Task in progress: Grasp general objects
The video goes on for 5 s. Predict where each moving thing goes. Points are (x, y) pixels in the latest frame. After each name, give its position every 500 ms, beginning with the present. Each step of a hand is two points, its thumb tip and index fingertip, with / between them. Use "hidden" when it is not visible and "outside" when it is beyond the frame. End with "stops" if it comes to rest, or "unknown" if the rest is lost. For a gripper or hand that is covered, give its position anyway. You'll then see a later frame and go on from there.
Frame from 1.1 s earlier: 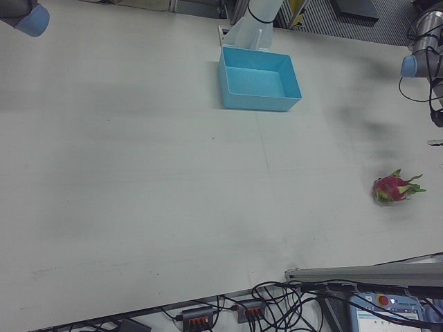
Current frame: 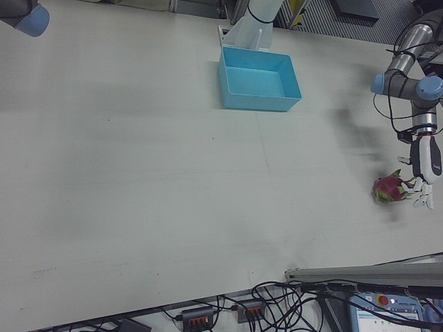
pink dragon fruit: (394, 188) (394, 188) (394, 188) (394, 188) (395, 189) (395, 190) (395, 189) (395, 187) (394, 185) (383, 172) (372, 158)
white five-fingered robot hand: (398, 158)/(402, 184) (395, 161)/(397, 186) (391, 163)/(391, 189) (388, 165)/(387, 190) (386, 167)/(386, 191) (385, 169)/(385, 190) (385, 169)/(384, 187) (385, 168)/(386, 184) (386, 166)/(388, 181) (378, 153)/(378, 165) (370, 138)/(368, 147)

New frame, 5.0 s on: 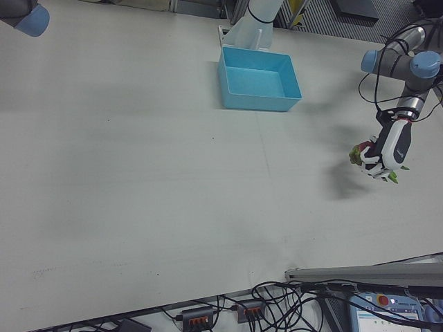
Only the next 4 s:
pink dragon fruit: (372, 158) (323, 112) (294, 82) (281, 63) (271, 47) (272, 42) (266, 49) (264, 59) (263, 70)
white five-fingered robot hand: (370, 138)/(368, 147) (319, 91)/(311, 96) (291, 61)/(282, 62) (283, 45)/(273, 42) (276, 30)/(265, 24) (276, 27)/(264, 14) (278, 27)/(264, 12) (308, 63)/(295, 55) (338, 100)/(325, 98)

